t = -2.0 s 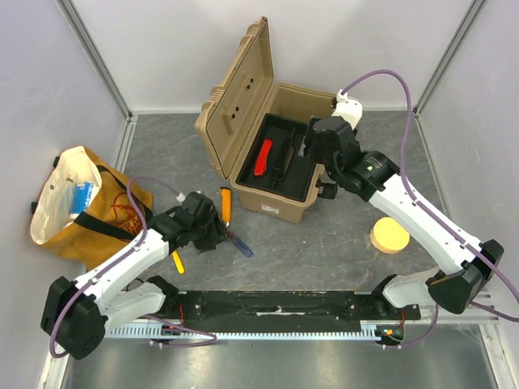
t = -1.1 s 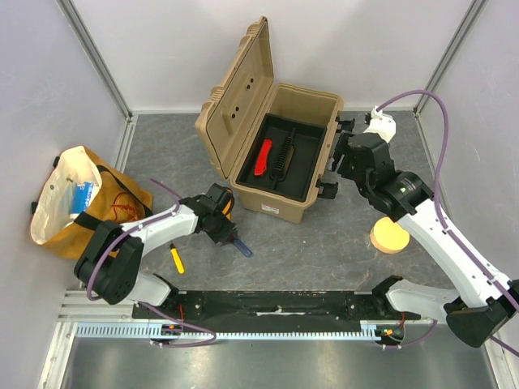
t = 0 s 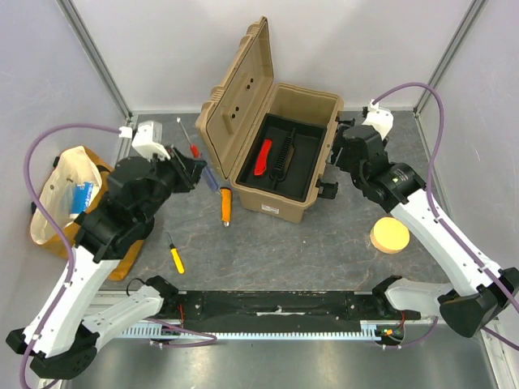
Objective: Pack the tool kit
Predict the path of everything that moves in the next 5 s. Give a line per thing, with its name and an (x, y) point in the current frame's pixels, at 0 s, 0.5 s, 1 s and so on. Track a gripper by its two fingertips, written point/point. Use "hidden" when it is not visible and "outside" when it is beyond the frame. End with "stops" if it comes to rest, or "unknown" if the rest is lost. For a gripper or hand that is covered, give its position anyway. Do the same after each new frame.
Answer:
blue and red screwdriver: (198, 156) (253, 120) (299, 141) (302, 156) (302, 167) (302, 171) stops
robot's left gripper: (199, 161)/(203, 160) (263, 112)/(267, 114) (299, 148)/(302, 149) (296, 165)/(300, 166) (292, 165)/(299, 168) (284, 150)/(294, 154) (228, 120)/(244, 125) (166, 121)/(188, 118) (153, 150)/(170, 142) (164, 226)/(181, 217) (170, 246)/(187, 234)
robot's right gripper: (335, 149)/(358, 155) (337, 144)/(360, 151) (343, 142)/(365, 150) (343, 144)/(366, 153) (348, 143)/(370, 152) (349, 144)/(371, 153) (345, 146)/(367, 155) stops

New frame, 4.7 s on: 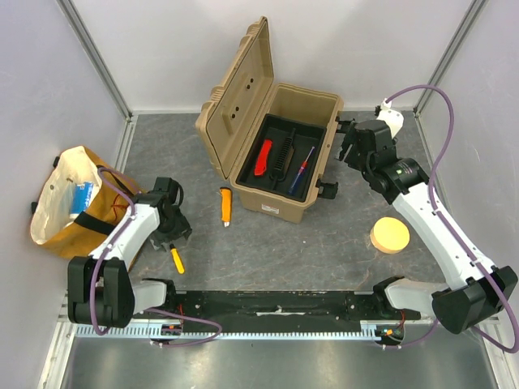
yellow screwdriver: (175, 254) (188, 251) (185, 242) (171, 180) (194, 118) (262, 117) (309, 144) (295, 162) (292, 168) stops
robot's left gripper: (165, 248)/(184, 238) (173, 252)/(188, 241) (182, 243)/(182, 243) (160, 163)/(160, 163) (188, 94)/(188, 94) (286, 102)/(286, 102) (315, 134)/(315, 134) (299, 155)/(299, 155) (295, 155)/(302, 159) (285, 135)/(294, 140) (208, 82)/(225, 83)

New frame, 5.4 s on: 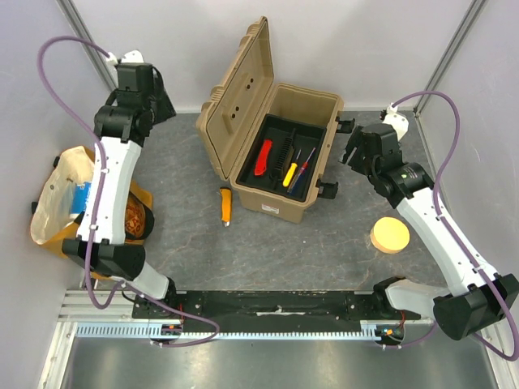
orange utility knife: (226, 206) (226, 206) (226, 206) (226, 206) (216, 206) (197, 178) (215, 156) (245, 137) (278, 128) (277, 147) (271, 152)
robot's left gripper: (152, 114)/(167, 108) (199, 176)/(212, 171) (219, 204)/(231, 201) (221, 207)/(231, 204) (216, 205)/(222, 203) (194, 182)/(201, 180) (181, 130)/(190, 129) (218, 120)/(223, 123) (282, 124)/(289, 127) (275, 142)/(282, 145) (266, 145)/(273, 148)

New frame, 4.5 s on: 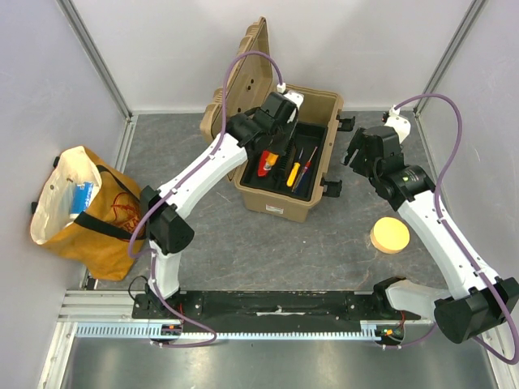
tan toolbox with hinged lid: (273, 130) (273, 130) (273, 130) (273, 130) (273, 130) (277, 130) (283, 133) (287, 143) (289, 150) stops
robot's left gripper: (274, 143)/(281, 146) (266, 146)/(273, 149) (267, 147)/(277, 150) (270, 137)/(283, 140) (238, 78)/(255, 79) (203, 88)/(217, 84) (237, 91)/(247, 90) (259, 108)/(266, 108) (259, 109)/(267, 108) (253, 114)/(264, 112) (258, 119)/(270, 120)
robot's right gripper: (347, 153)/(368, 163) (347, 155)/(369, 165) (349, 155)/(370, 164) (349, 154)/(371, 164) (349, 154)/(371, 164) (350, 154)/(371, 164) (350, 154)/(371, 164) (352, 155)/(374, 165) (363, 153)/(384, 166) (368, 158)/(378, 179) (352, 151)/(356, 169)

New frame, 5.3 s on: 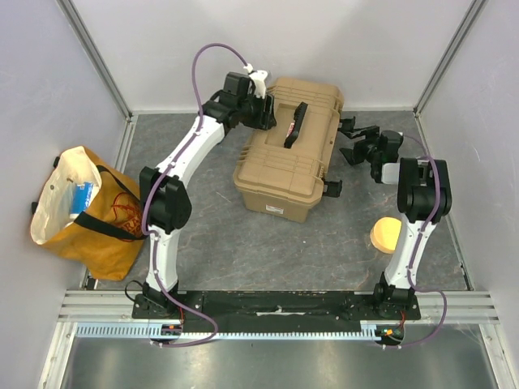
robot's right gripper: (342, 132)/(342, 149) (342, 117)/(335, 132) (343, 112)/(331, 127) (341, 119)/(335, 128) (342, 121)/(339, 127) (344, 118)/(344, 124) (344, 115)/(346, 122) (345, 115)/(348, 121) (346, 112)/(347, 114) (344, 114)/(347, 117) (343, 117)/(348, 124)

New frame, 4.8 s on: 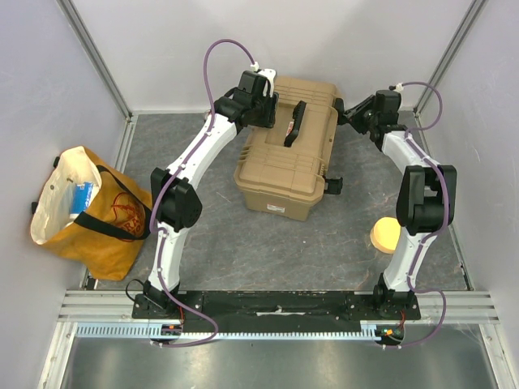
robot's right gripper: (343, 115)/(347, 120) (343, 119)/(348, 125) (344, 118)/(348, 122) (342, 116)/(351, 124) (322, 152)/(333, 160) (335, 150)/(342, 159) (337, 128)/(334, 140) (338, 120)/(330, 131) (337, 121)/(332, 128) (338, 118)/(336, 126) (338, 115)/(340, 123)

